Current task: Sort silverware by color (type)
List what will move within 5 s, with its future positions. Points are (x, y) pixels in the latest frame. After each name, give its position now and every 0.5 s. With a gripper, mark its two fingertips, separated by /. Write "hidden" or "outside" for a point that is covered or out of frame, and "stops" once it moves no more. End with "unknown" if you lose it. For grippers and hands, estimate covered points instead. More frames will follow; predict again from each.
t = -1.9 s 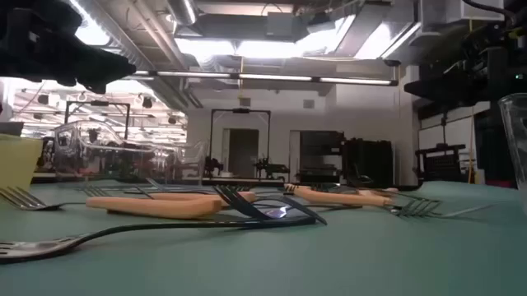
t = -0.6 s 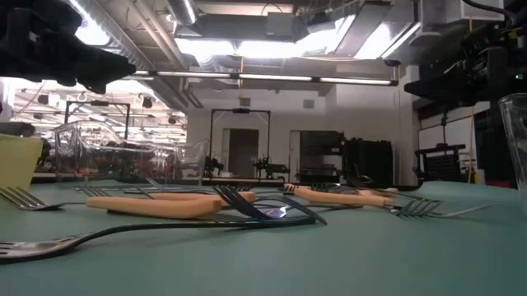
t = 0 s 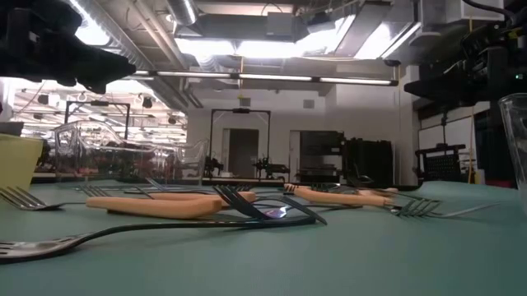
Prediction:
robot's right gripper: (406, 91)/(406, 91) (406, 89)/(406, 89) (407, 89)/(406, 90) (408, 86)/(403, 94) (407, 76)/(404, 89) (410, 43)/(406, 62) (382, 68)/(392, 76) (382, 116)/(394, 118) (388, 166)/(403, 166) (389, 190)/(403, 188) (389, 199)/(400, 197)

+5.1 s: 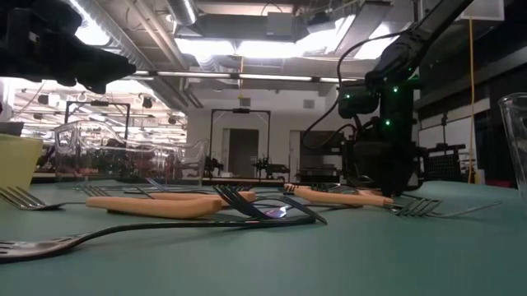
dark metal fork: (397, 193) (397, 193) (399, 193) (401, 184) (404, 143) (423, 94) (468, 35) hidden hidden hidden hidden
robot's right gripper: (388, 198)/(397, 197) (389, 198)/(392, 198) (390, 198)/(392, 198) (390, 191)/(390, 191) (387, 152)/(387, 152) (407, 87)/(407, 87) (503, 22)/(503, 22) outside outside outside outside

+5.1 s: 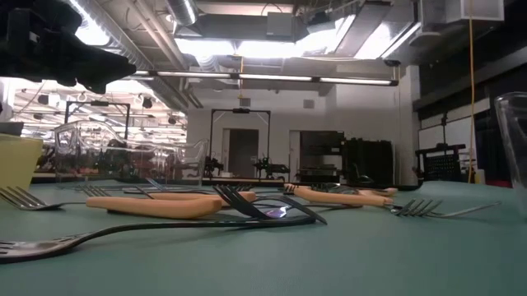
robot's right gripper: outside outside outside outside outside outside outside outside outside/(472, 6) (409, 54)/(412, 67) (372, 86)/(378, 94)

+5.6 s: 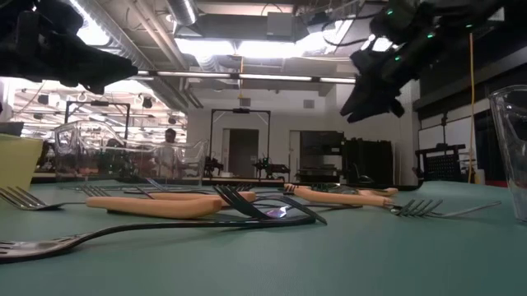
dark metal fork: (348, 189) (348, 189) (348, 189) (348, 189) (349, 189) (350, 188) (350, 188) (349, 170) (348, 147) (355, 90) (392, 37)
robot's right gripper: (341, 116)/(347, 122) (337, 154)/(345, 157) (343, 183)/(351, 184) (344, 191)/(352, 192) (343, 191)/(351, 192) (346, 191)/(347, 191) (347, 191)/(347, 191) (345, 185)/(345, 185) (343, 141)/(343, 141) (347, 90)/(347, 90) (401, 38)/(401, 38)

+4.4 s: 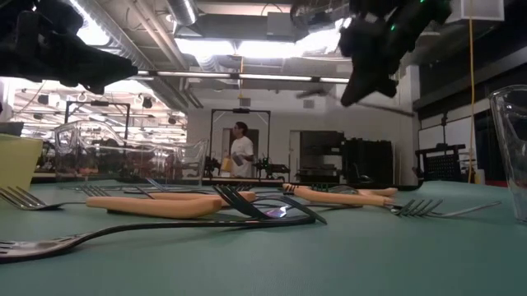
dark metal fork: (351, 101) (379, 46) (428, 7) hidden hidden hidden hidden hidden hidden hidden hidden
robot's right gripper: (345, 101)/(345, 101) (384, 46)/(384, 46) outside outside outside outside outside outside outside outside outside

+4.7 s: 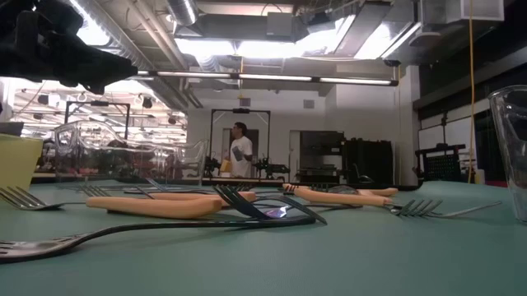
clear plastic cup: (512, 148) (516, 139) (520, 131) stops
robot's left gripper: (137, 70)/(131, 64) (137, 70)/(131, 64) (137, 70)/(131, 64) (138, 67)/(132, 61) (137, 38)/(132, 29) (148, 34)/(140, 22) (180, 15)/(171, 0) (197, 44)/(185, 31) (170, 118)/(156, 110) (154, 181)/(138, 180) (158, 193)/(145, 194)
robot's right gripper: outside outside outside outside outside outside outside (464, 31)/(459, 37) (425, 68)/(421, 70) (402, 74)/(399, 76) (404, 73)/(400, 76)

